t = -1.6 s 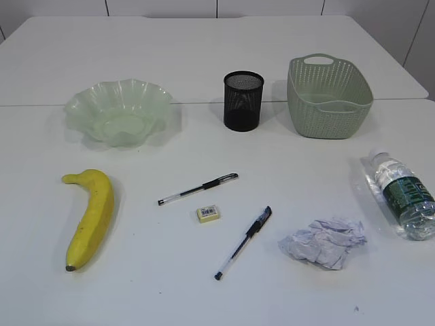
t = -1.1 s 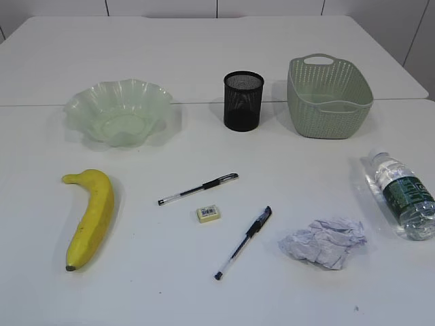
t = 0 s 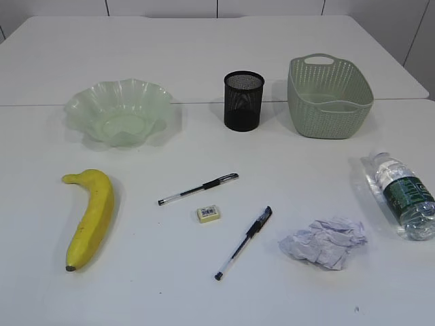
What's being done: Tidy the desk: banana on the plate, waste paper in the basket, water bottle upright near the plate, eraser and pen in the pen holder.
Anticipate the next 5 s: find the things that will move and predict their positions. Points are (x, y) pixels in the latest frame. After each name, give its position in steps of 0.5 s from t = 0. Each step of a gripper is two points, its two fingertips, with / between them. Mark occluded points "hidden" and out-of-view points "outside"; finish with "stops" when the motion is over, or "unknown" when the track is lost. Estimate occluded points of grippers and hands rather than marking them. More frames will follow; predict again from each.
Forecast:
robot's left gripper: outside outside outside outside outside outside outside (50, 162)/(52, 162) (61, 147)/(91, 156) (74, 176)/(107, 183) (83, 178)/(114, 185)

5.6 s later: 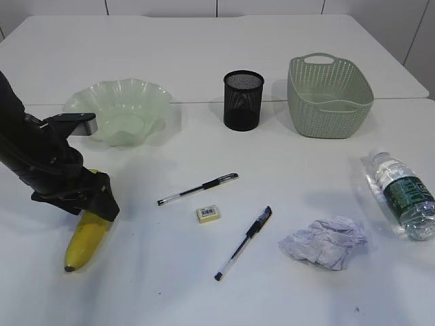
yellow banana: (94, 217) (94, 217) (94, 216) (94, 216) (96, 213) (103, 174) (114, 108) (117, 85) (117, 77) (118, 72) (118, 79)
robot's left gripper: (87, 208)/(117, 215) (85, 213)/(114, 220) (85, 223)/(113, 230) (90, 226)/(103, 230) (89, 231)/(100, 235) (104, 173)/(115, 175) (115, 109)/(126, 112) (114, 58)/(126, 60) (121, 77)/(132, 79) (122, 83)/(133, 85) (122, 87)/(134, 89)

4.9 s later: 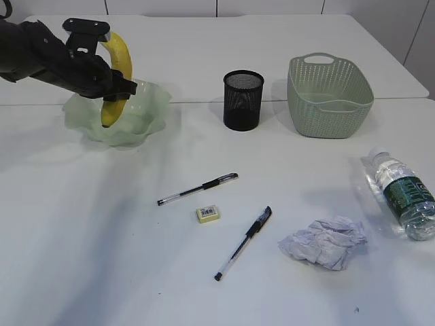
yellow banana: (118, 79) (118, 80) (118, 82) (119, 90) (132, 104) (139, 112) stops
robot's left gripper: (122, 87)/(134, 89) (122, 87)/(134, 90) (122, 91)/(135, 94) (123, 99)/(137, 102) (120, 96)/(139, 100) (118, 84)/(137, 88) (106, 40)/(127, 44) (99, 18)/(119, 23) (100, 27)/(120, 32) (102, 40)/(121, 45) (105, 50)/(123, 54)
robot's right gripper: outside outside outside outside outside outside outside outside (421, 199)/(434, 189) (381, 215)/(382, 195) (356, 224)/(358, 206)

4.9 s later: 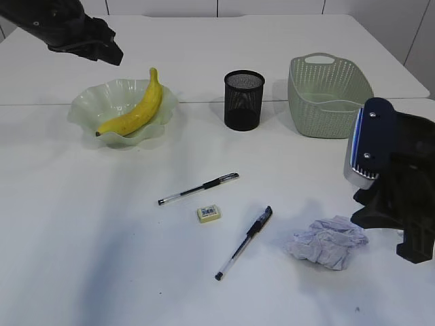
crumpled white paper: (324, 243) (324, 243) (323, 243) (321, 243) (317, 244) (309, 246) (301, 235) (281, 170) (297, 86) (319, 16) (334, 33)
robot's left gripper: (105, 50)/(123, 54) (102, 45)/(121, 49) (101, 49)/(120, 54) (101, 52)/(120, 56) (102, 55)/(119, 59) (102, 55)/(119, 59) (102, 56)/(119, 59) (102, 60)/(119, 64) (106, 60)/(122, 63) (108, 45)/(125, 46) (111, 41)/(128, 41)
robot's right gripper: (358, 223)/(360, 205) (347, 228)/(349, 201) (348, 251)/(347, 225) (350, 261)/(347, 236) (341, 254)/(340, 230) (332, 261)/(333, 252) (328, 256)/(328, 256) (301, 190)/(301, 189) (285, 99)/(285, 98) (340, 25)/(340, 25) (339, 61)/(340, 61)

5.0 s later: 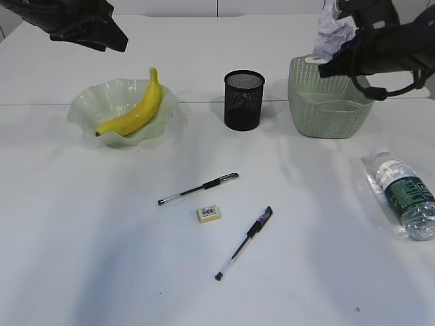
crumpled white paper: (334, 33) (339, 48) (344, 54) (326, 112) stops
robot's left gripper: (111, 41)/(128, 41) (112, 40)/(128, 41) (114, 38)/(131, 37) (114, 37)/(131, 36) (114, 36)/(131, 36) (117, 37)/(133, 36) (120, 41)/(136, 39) (121, 48)/(136, 46) (121, 43)/(136, 41) (121, 47)/(136, 46) (121, 50)/(136, 49)
robot's right gripper: (339, 61)/(340, 61) (344, 73)/(345, 73) (348, 77)/(353, 76) (339, 86)/(352, 83) (343, 61)/(357, 57) (394, 91)/(414, 87) (405, 131)/(427, 128) (405, 149)/(433, 149) (411, 153)/outside (401, 161)/(433, 161) (393, 149)/(424, 148)

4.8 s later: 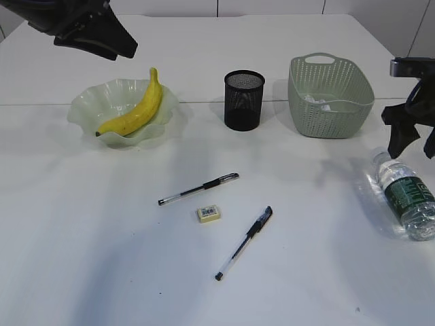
clear water bottle with green label: (404, 195) (404, 195) (404, 195) (404, 196) (404, 196) (401, 198) stops
robot's left gripper: (121, 50)/(136, 48) (121, 51)/(136, 49) (121, 51)/(135, 50) (118, 55)/(133, 55) (118, 58)/(132, 57) (118, 59)/(132, 58) (118, 62)/(132, 61) (118, 64)/(131, 63) (117, 66)/(131, 65) stops
robot's right gripper: (396, 154)/(427, 153) (389, 153)/(419, 153) (385, 161)/(415, 161) (386, 172)/(415, 172) (384, 172)/(417, 171) (370, 172)/(402, 171) (369, 183)/(400, 179) (371, 183)/(401, 179) (374, 183)/(399, 179) (378, 183)/(396, 180) (378, 182)/(396, 179)

